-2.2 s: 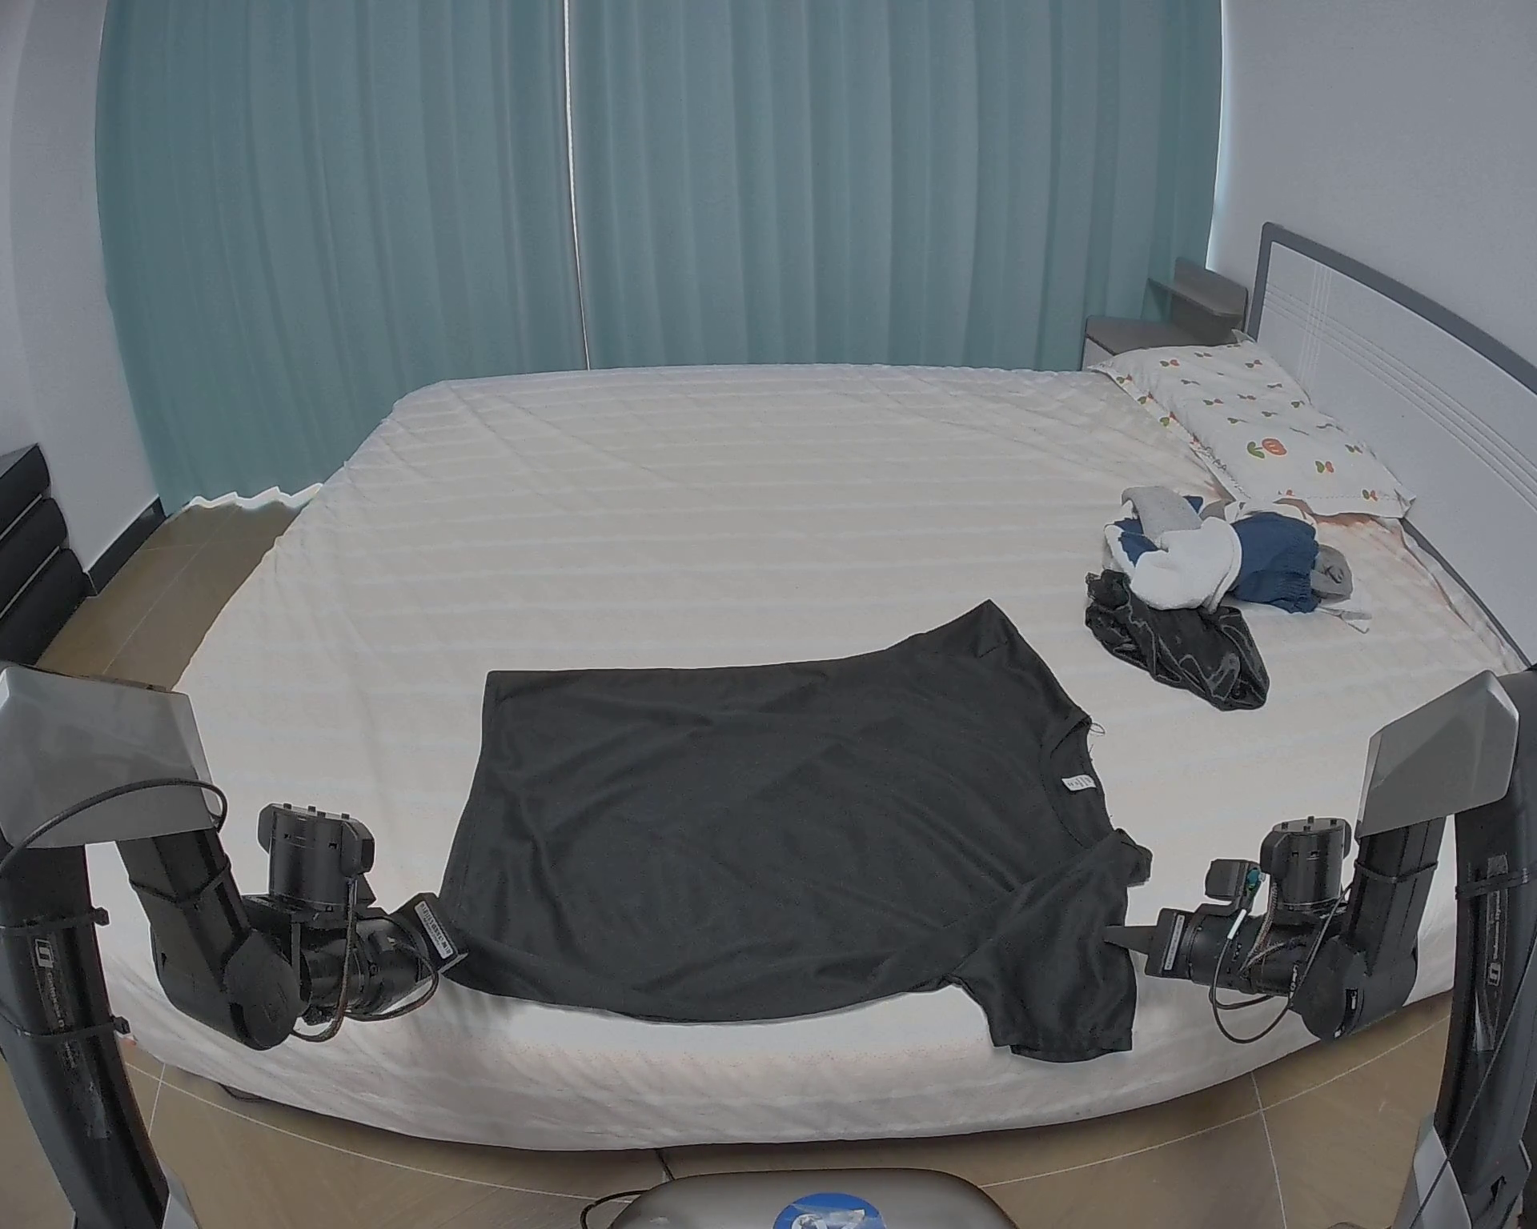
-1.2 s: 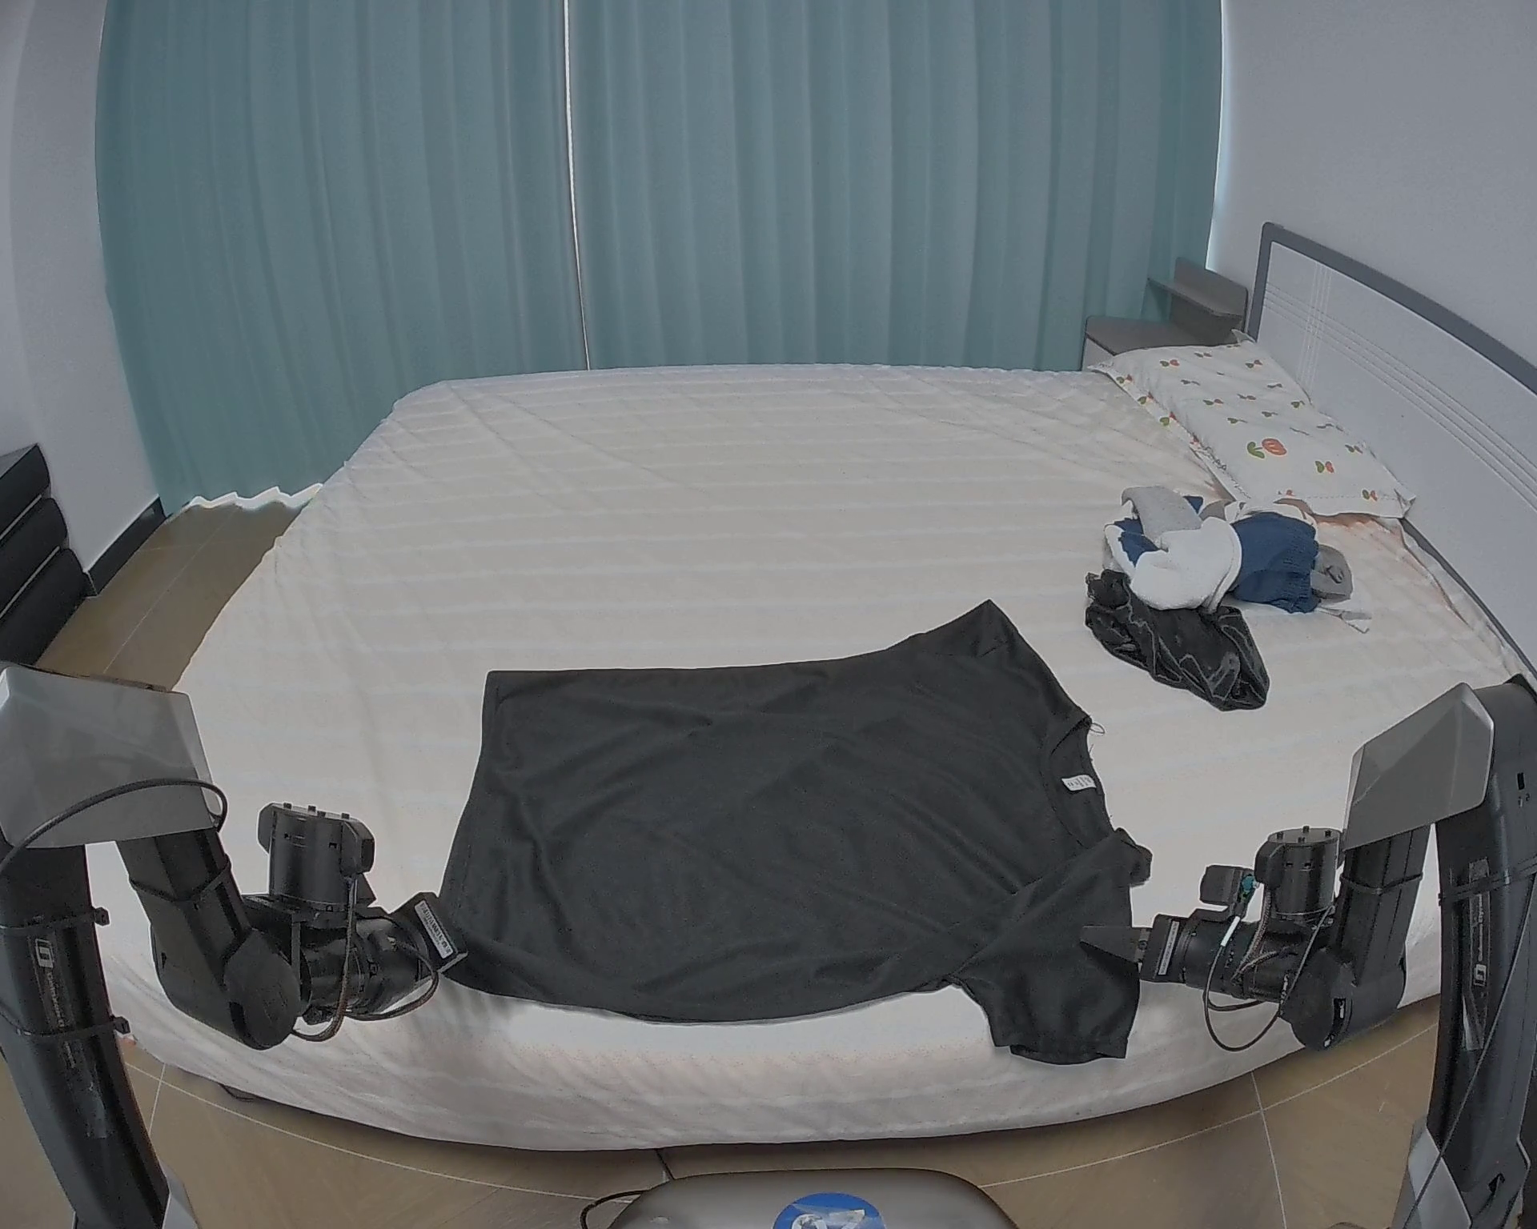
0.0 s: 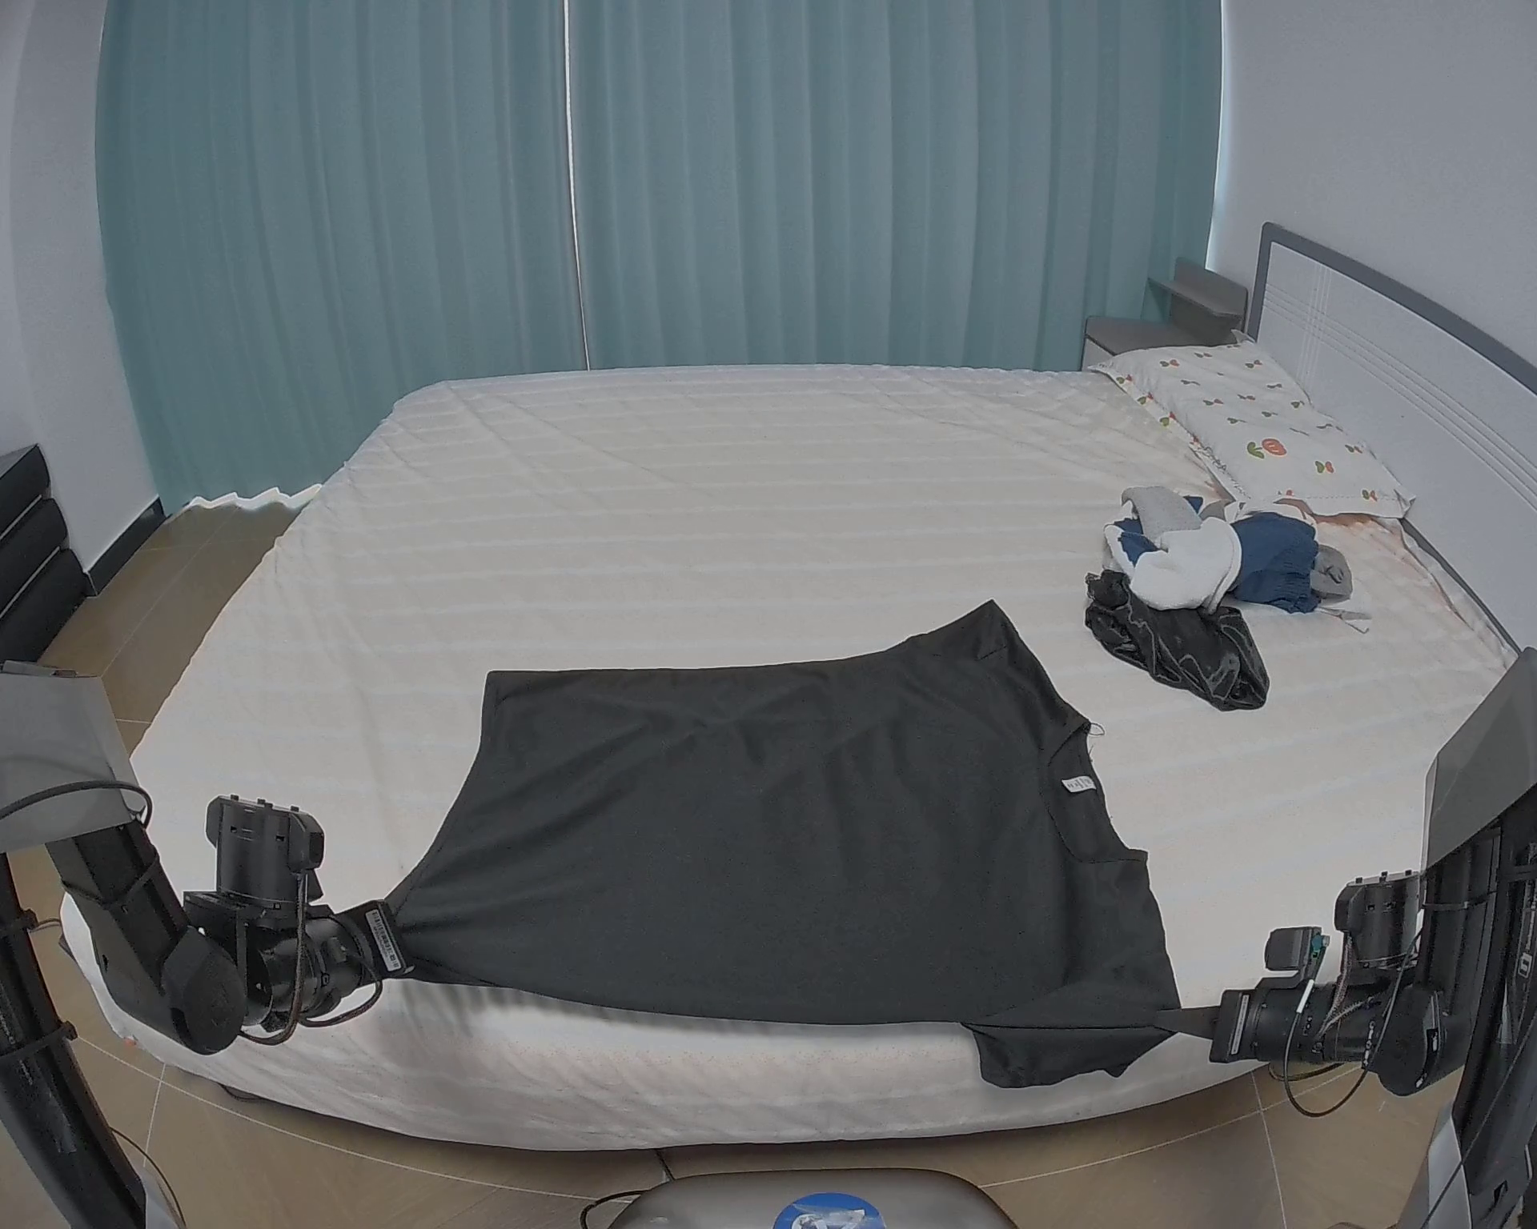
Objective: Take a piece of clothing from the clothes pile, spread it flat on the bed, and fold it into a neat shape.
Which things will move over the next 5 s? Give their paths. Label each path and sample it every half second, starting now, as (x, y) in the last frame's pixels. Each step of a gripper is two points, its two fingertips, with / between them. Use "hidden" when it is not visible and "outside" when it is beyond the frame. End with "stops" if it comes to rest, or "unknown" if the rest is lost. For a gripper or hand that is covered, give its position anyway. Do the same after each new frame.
black T-shirt: (800, 842) (799, 873) (801, 904) (801, 895) (800, 861) (798, 850) (797, 847) (797, 844) stops
robot's left gripper: (384, 942)/(389, 940) (381, 999)/(387, 998) (384, 1077)/(389, 1077) (393, 1051)/(399, 1050) (404, 955)/(409, 952) (409, 933)/(414, 929) (393, 979)/(397, 975) (389, 919)/(393, 915) (381, 887)/(386, 883) (377, 907)/(381, 903) (407, 851)/(411, 846)
robot's right gripper: (1163, 1012)/(1166, 1012) (1171, 1043)/(1174, 1043) (1189, 1059)/(1193, 1058) (1198, 1001)/(1201, 1000) (1189, 921)/(1192, 921) (1181, 858)/(1184, 858) (1187, 867)/(1190, 867) (1185, 859)/(1188, 860) (1187, 839)/(1191, 839) (1193, 854)/(1196, 854) (1156, 813)/(1159, 813)

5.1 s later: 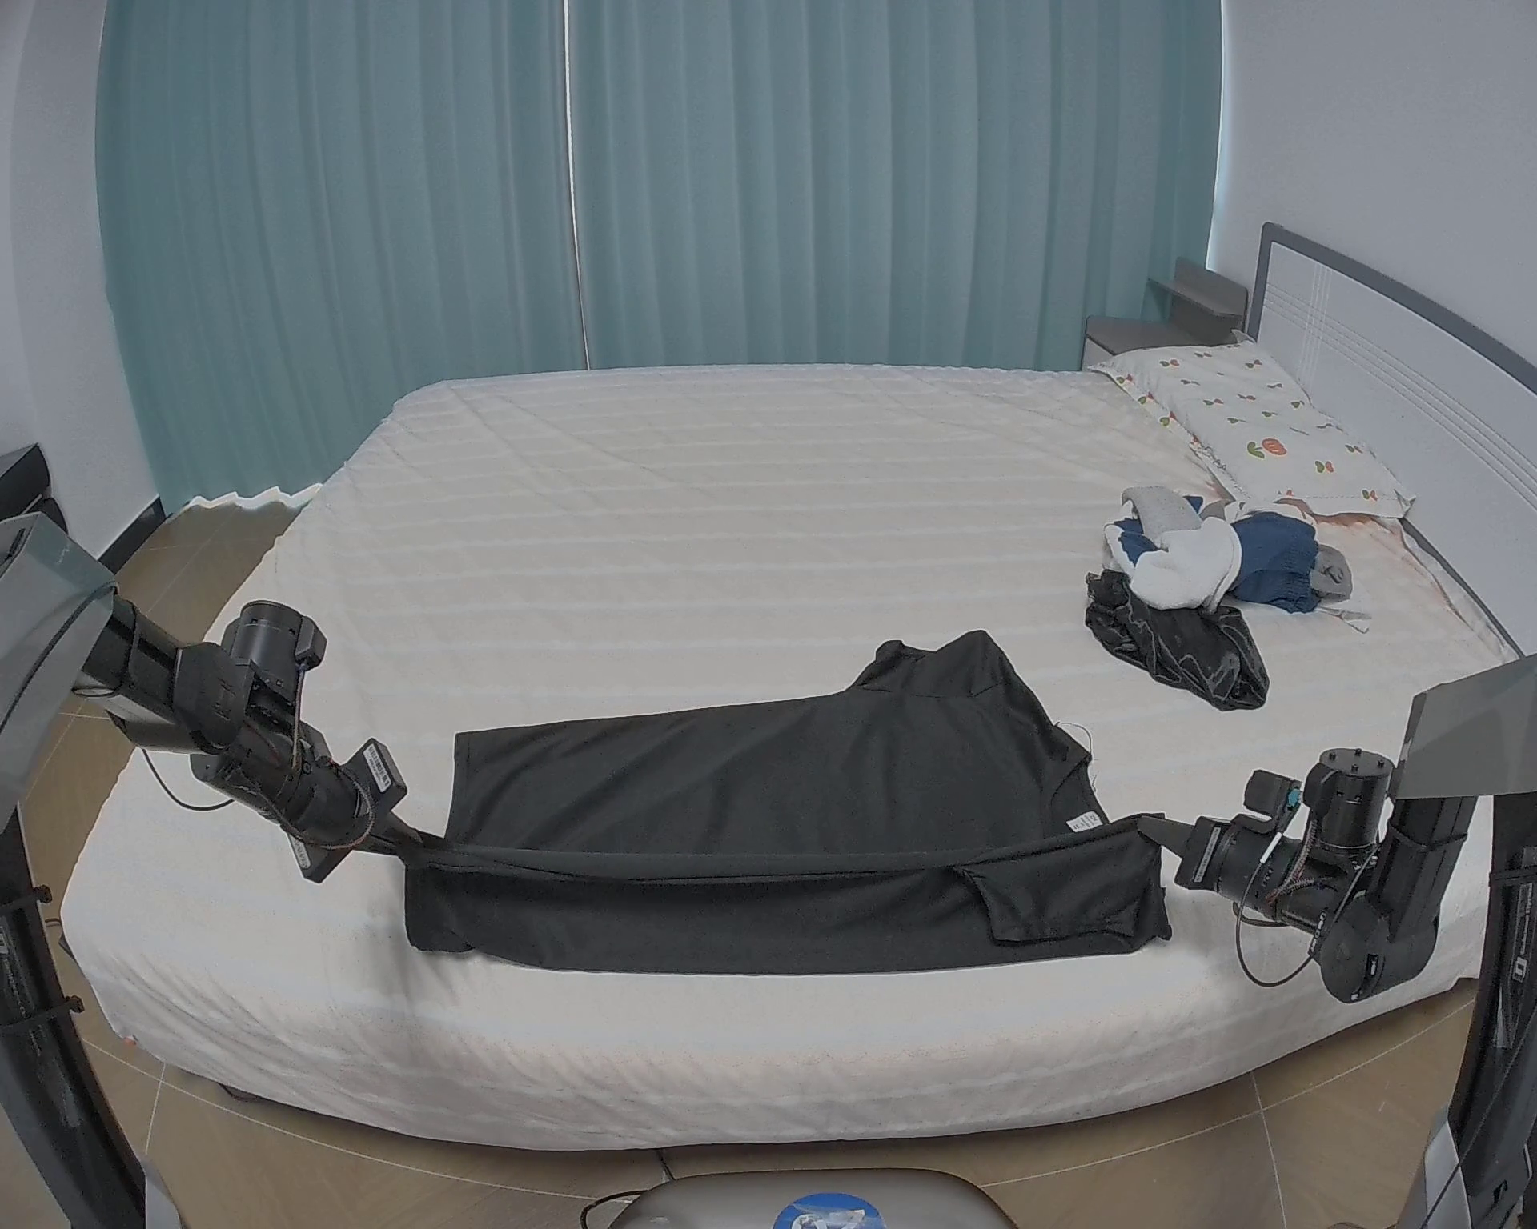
black T-shirt: (795, 833) (795, 833) (795, 833) (795, 850) (795, 872) stops
robot's left gripper: (414, 847)/(419, 843) (441, 840)/(455, 825) (412, 872)/(473, 789) (404, 896)/(457, 805) (422, 928)/(484, 842) (491, 935)/(579, 866) (577, 950)/(676, 895) (567, 969)/(666, 916) (563, 961)/(662, 909) (526, 898)/(614, 837) (475, 826)/(546, 752)
robot's right gripper: (1149, 813)/(1152, 813) (1121, 802)/(1142, 806) (1122, 785)/(1175, 819) (1140, 796)/(1168, 871) (1126, 829)/(1157, 904) (1121, 845)/(1156, 919) (1112, 866)/(1154, 933) stops

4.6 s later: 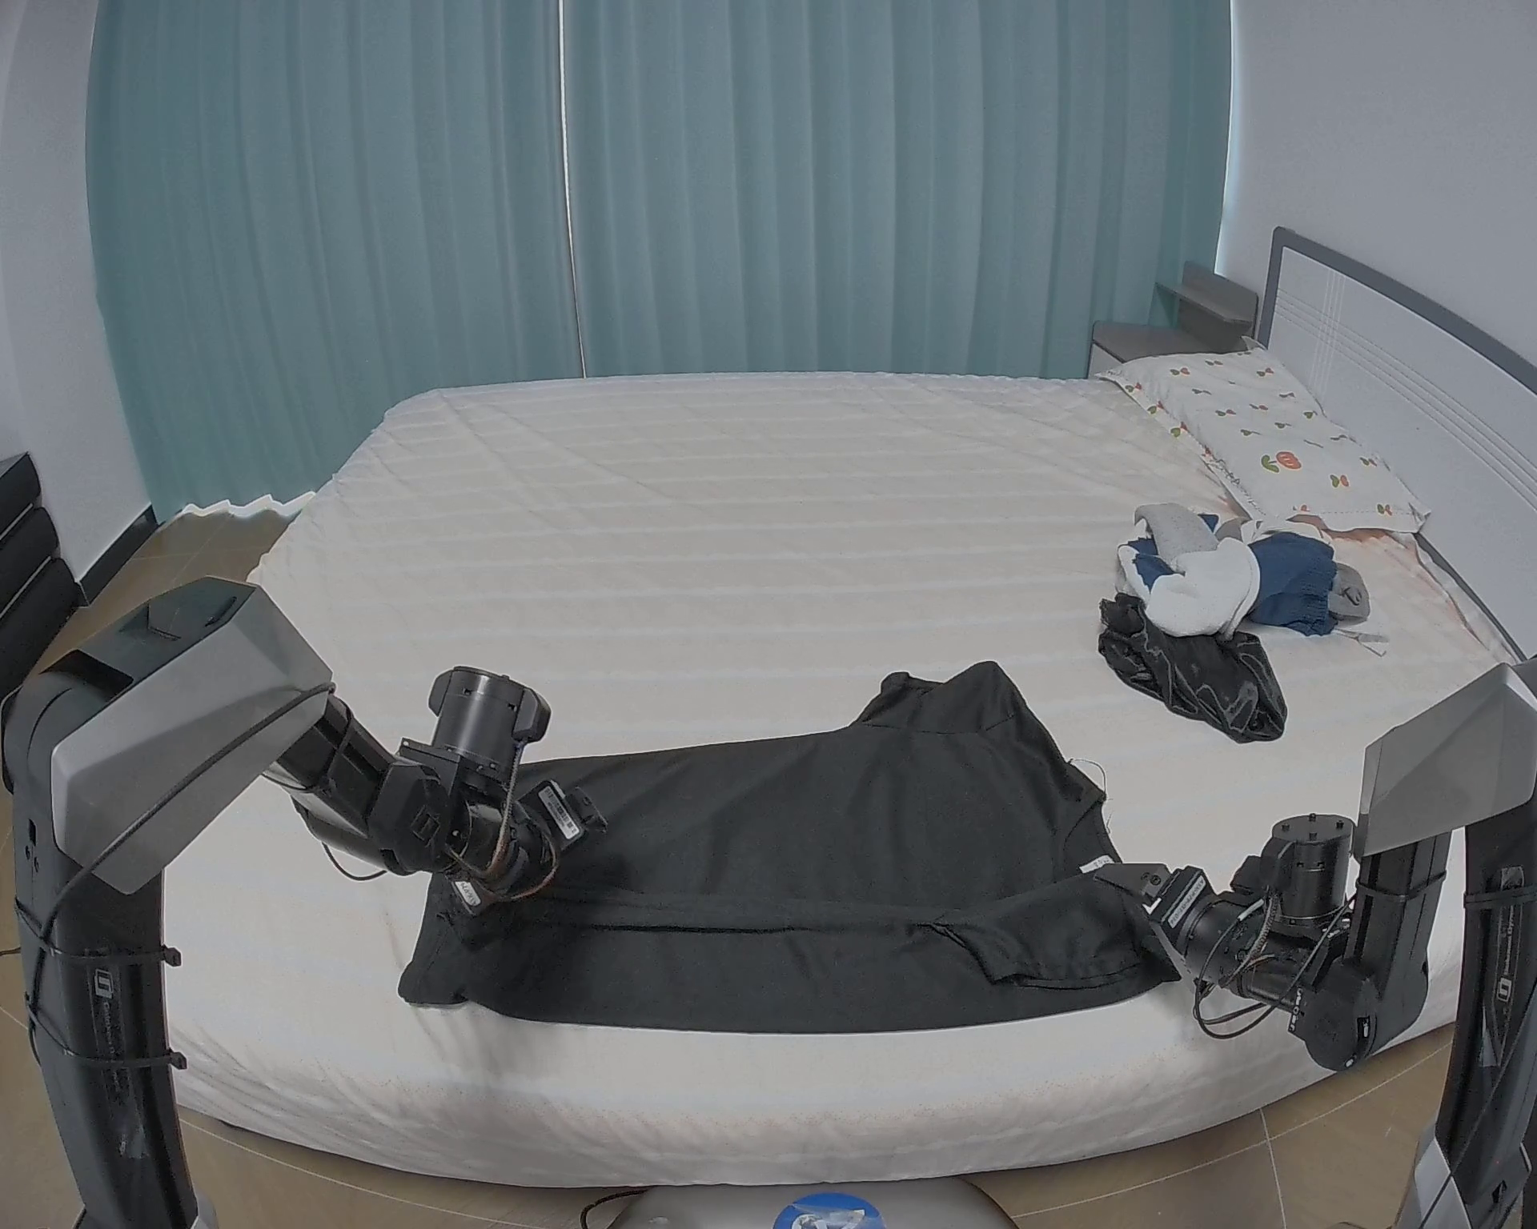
robot's left gripper: (515, 888)/(601, 825) (466, 824)/(533, 748) (449, 891)/(528, 822) (451, 951)/(539, 893) (477, 914)/(564, 859) (441, 839)/(500, 761) (463, 854)/(526, 783) (465, 850)/(532, 795) (464, 871)/(534, 823) (472, 856)/(476, 853) (459, 852)/(463, 849)
robot's right gripper: (1105, 864)/(1148, 931) (1105, 867)/(1148, 934) (1108, 868)/(1151, 936) (1109, 870)/(1151, 938) (1103, 872)/(1147, 938) (1096, 875)/(1140, 941) (1097, 876)/(1141, 942) (1094, 880)/(1139, 945) (1094, 880)/(1139, 945) (1107, 868)/(1153, 933) (1126, 828)/(1179, 882)

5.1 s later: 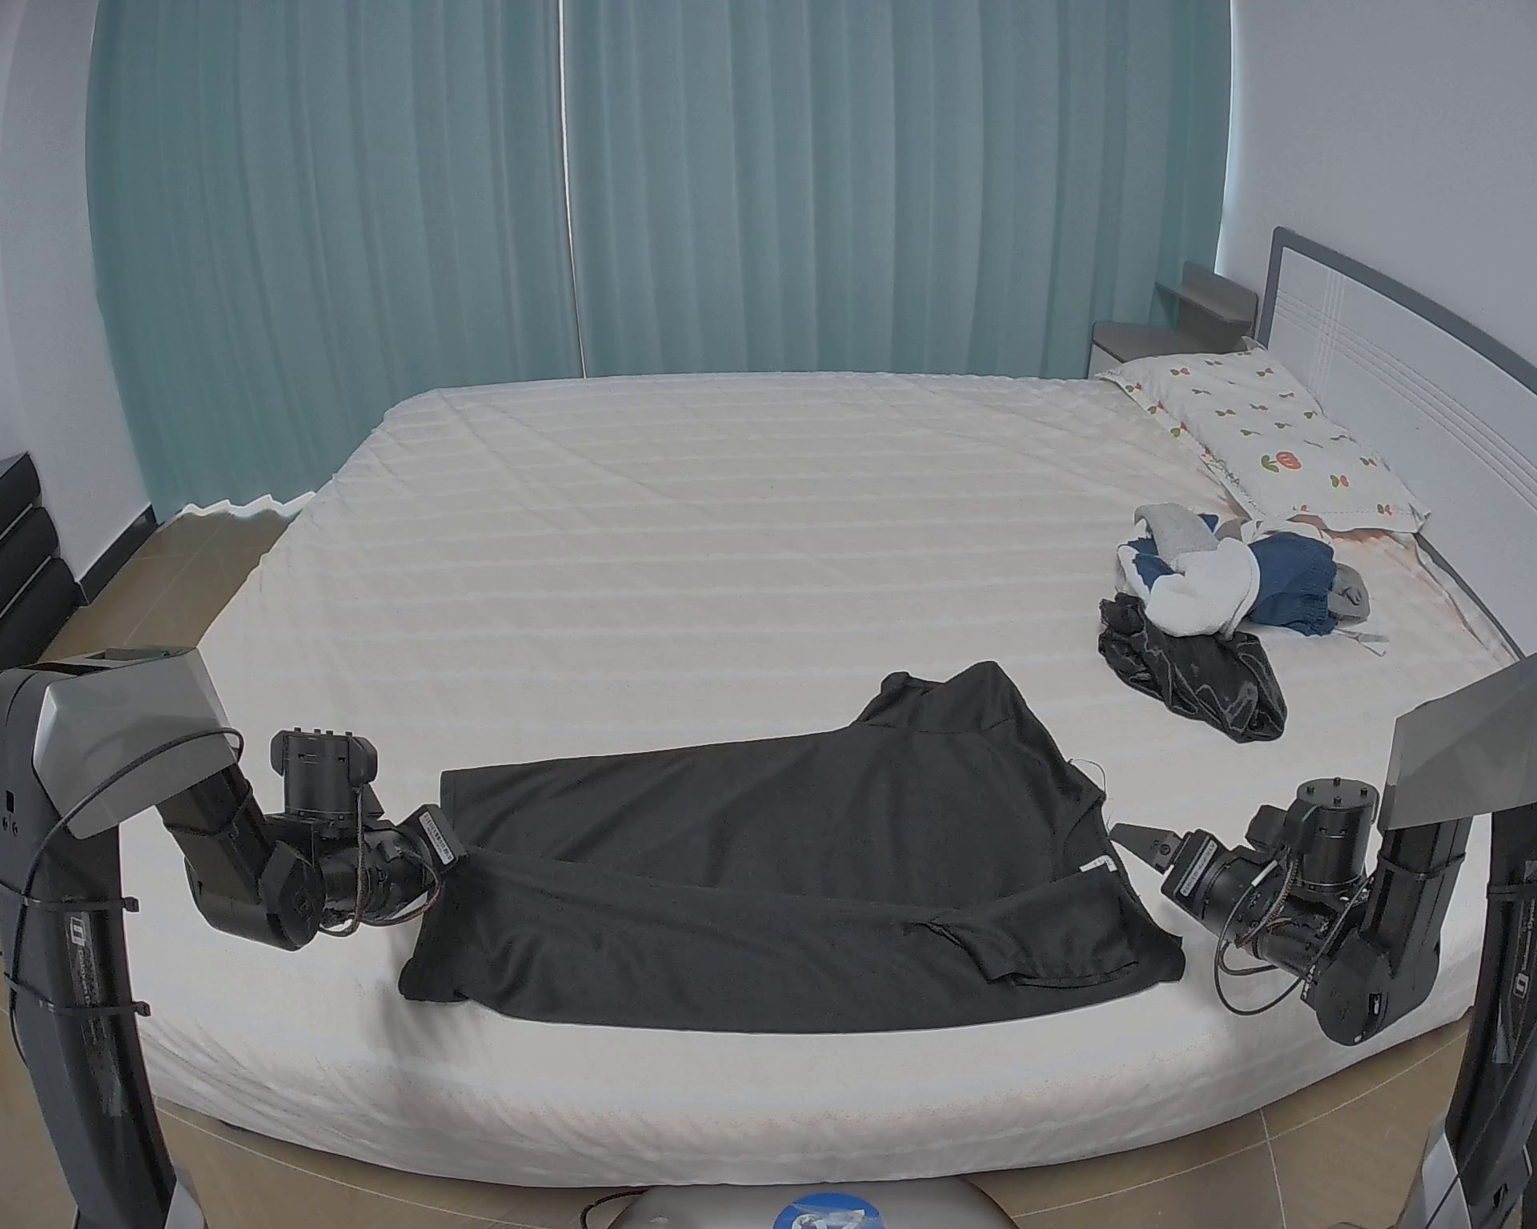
robot's left gripper: (459, 854)/(463, 851) (458, 861)/(463, 858) (459, 865)/(463, 862) (459, 867)/(463, 864) (459, 870)/(463, 867) (459, 870)/(463, 867) (459, 870)/(463, 867) (459, 871)/(463, 868) (458, 872)/(461, 869) (438, 857)/(442, 854) (407, 885)/(412, 882)
robot's right gripper: (1120, 822)/(1176, 870) (1078, 828)/(1140, 856) (1062, 843)/(1123, 863) (1104, 852)/(1107, 853) (1105, 850)/(1121, 855) (1079, 815)/(1133, 833) (1066, 831)/(1123, 843) (1105, 866)/(1110, 866) (1119, 864)/(1122, 865) (1137, 840)/(1140, 841) (1161, 830)/(1164, 831)

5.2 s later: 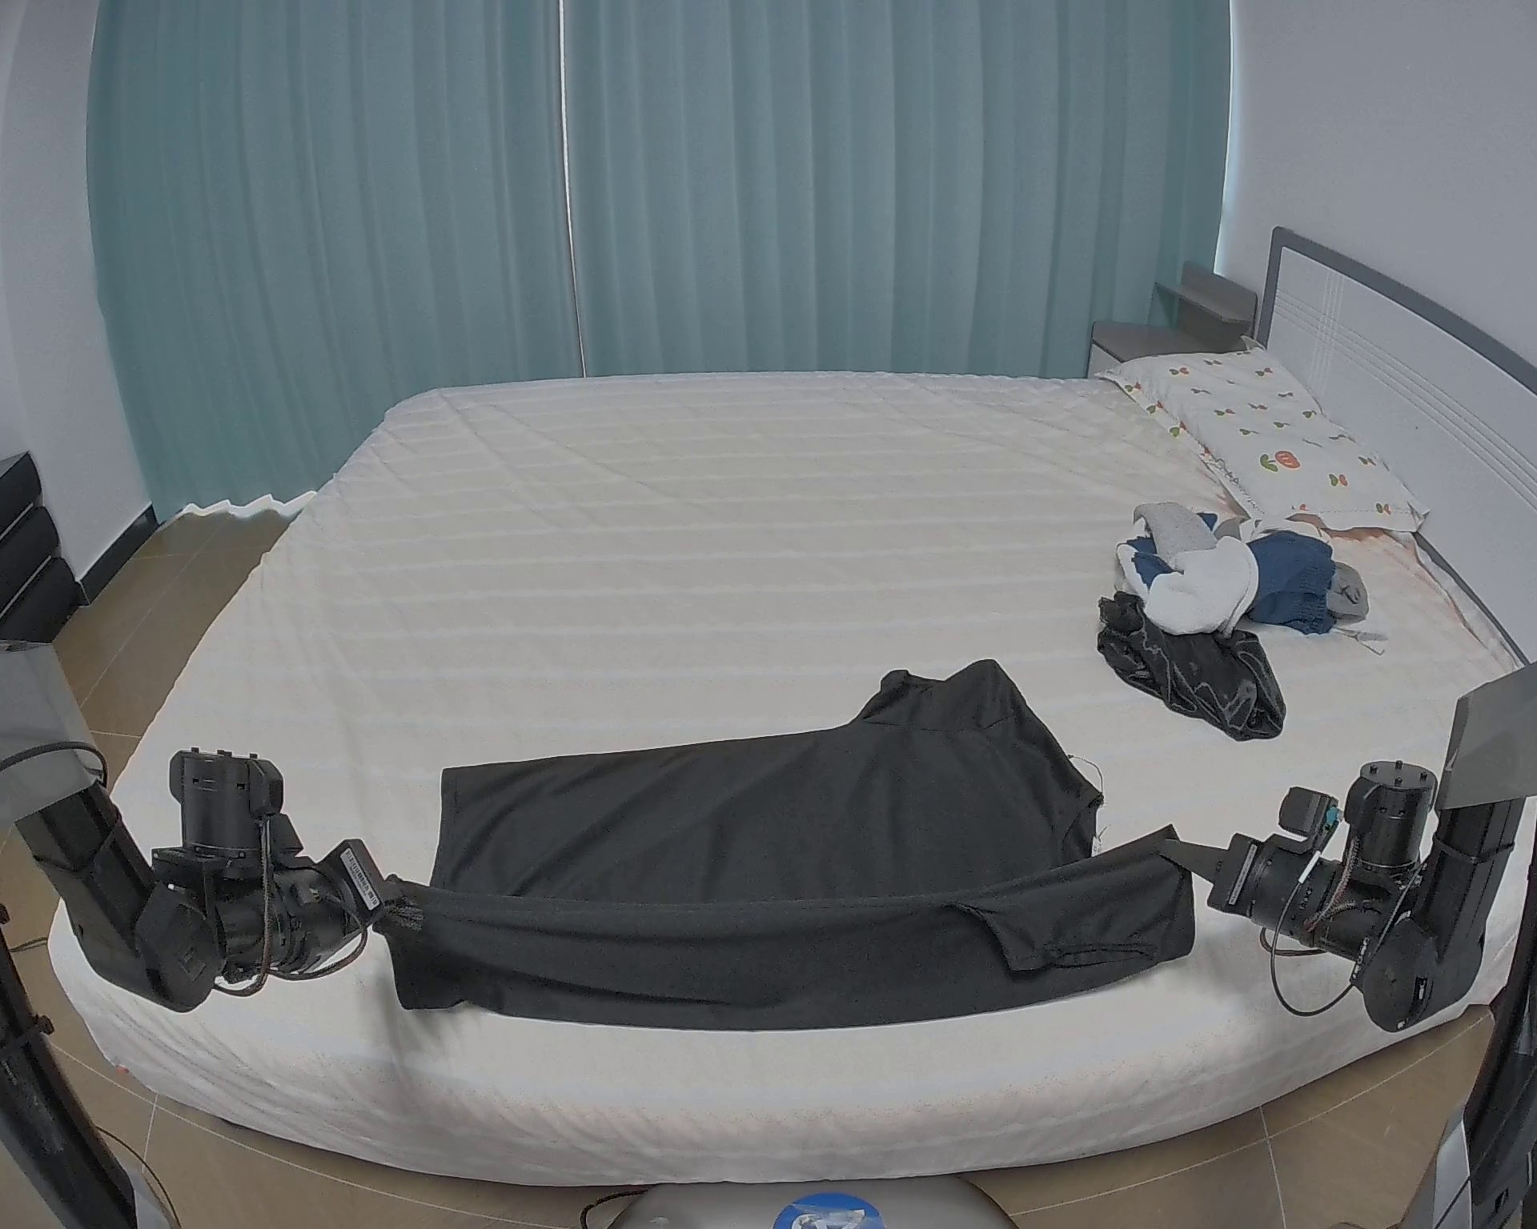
black T-shirt: (795, 876) (795, 880) (793, 879) (791, 877) (790, 876) (790, 876) (790, 881) (790, 906) stops
robot's left gripper: (393, 895)/(398, 891) (380, 942)/(384, 939) (396, 903)/(400, 900) (426, 889)/(430, 886) (433, 899)/(437, 896) (397, 919)/(468, 863) (388, 871)/(448, 799) (392, 839)/(450, 766) (412, 785)/(469, 715) (426, 814)/(488, 753) (448, 791)/(455, 785)
robot's right gripper: (1172, 837)/(1175, 838) (1189, 856)/(1192, 857) (1170, 819)/(1173, 820) (1129, 823)/(1132, 824) (1102, 827)/(1105, 828) (1081, 796)/(1131, 830) (1129, 754)/(1154, 816) (1124, 772)/(1151, 834) stops

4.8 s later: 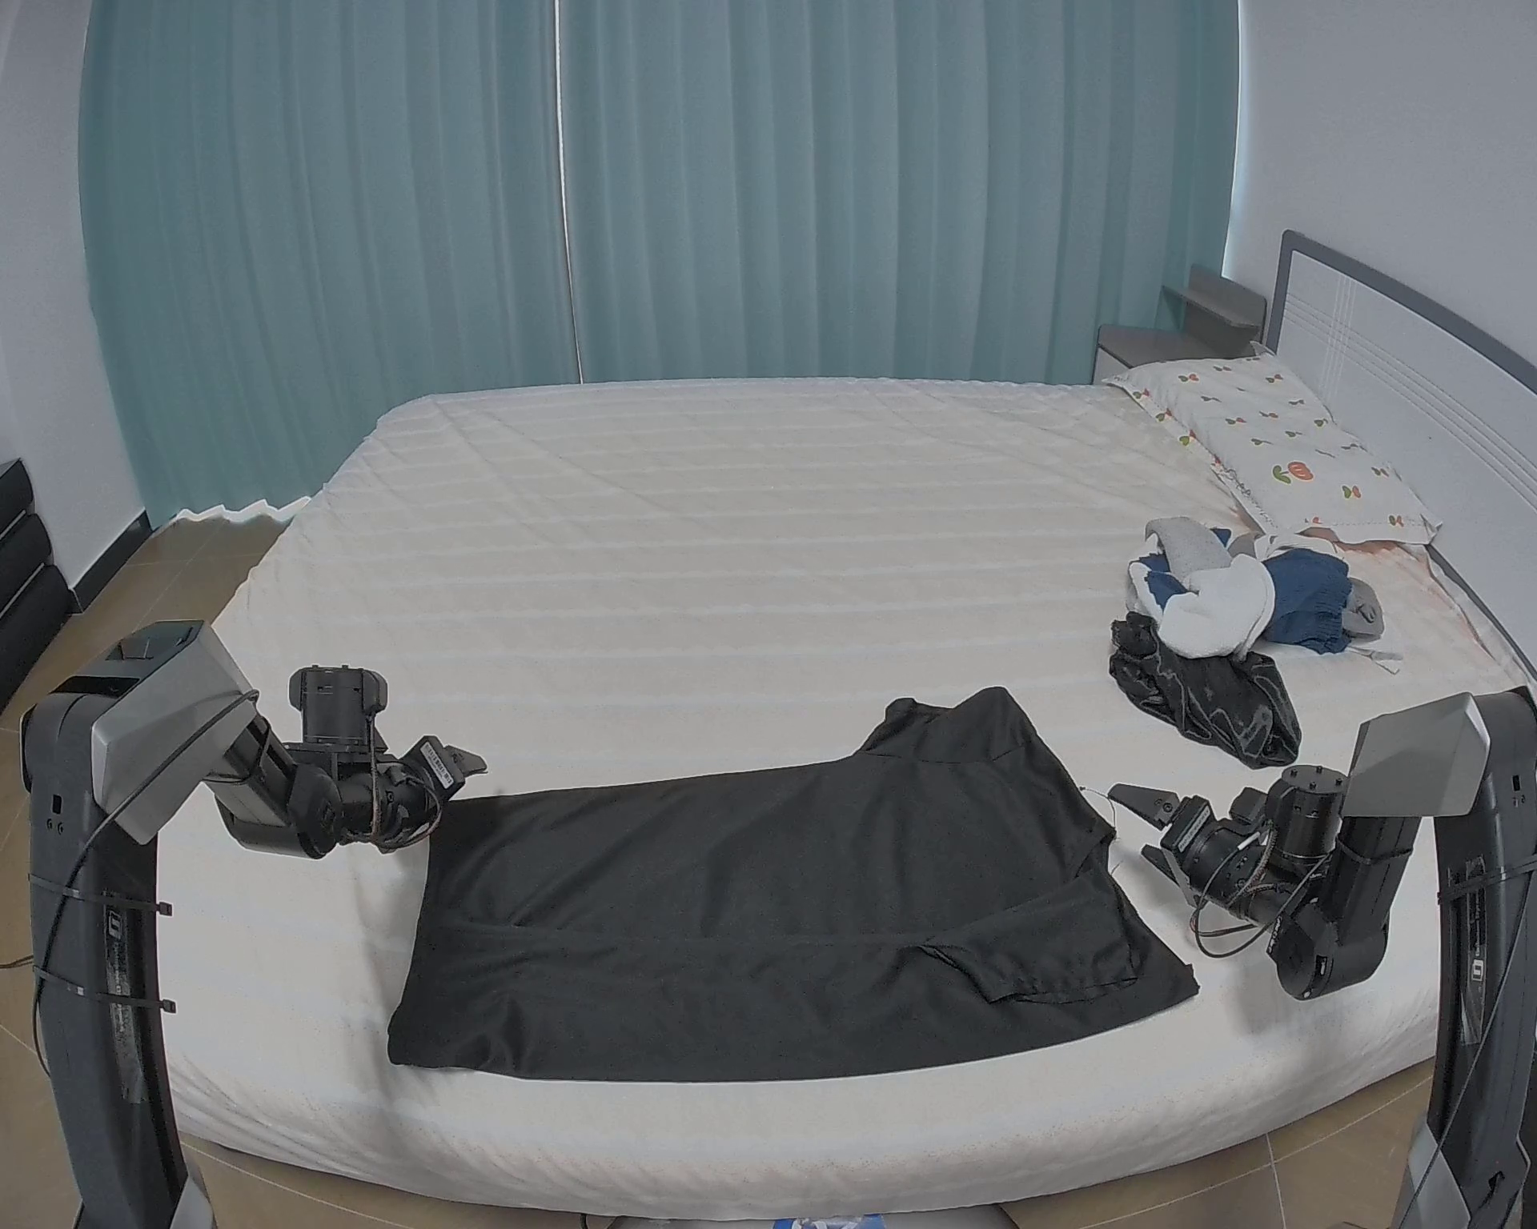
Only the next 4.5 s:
robot's left gripper: (434, 810)/(483, 765) (441, 789)/(444, 785) (423, 783)/(426, 779) (422, 785)/(424, 781) (423, 787)/(427, 783) (423, 785)/(426, 780) (418, 772)/(421, 768) (401, 743)/(404, 739) stops
robot's right gripper: (1118, 783)/(1149, 841) (1112, 761)/(1146, 814) (1075, 729)/(1129, 772) (1017, 684)/(1088, 714) (1000, 688)/(1056, 710) (1034, 713)/(1038, 715) (1061, 688)/(1065, 690) (1074, 672)/(1078, 675) (1086, 689)/(1090, 691) (1092, 718)/(1095, 720)

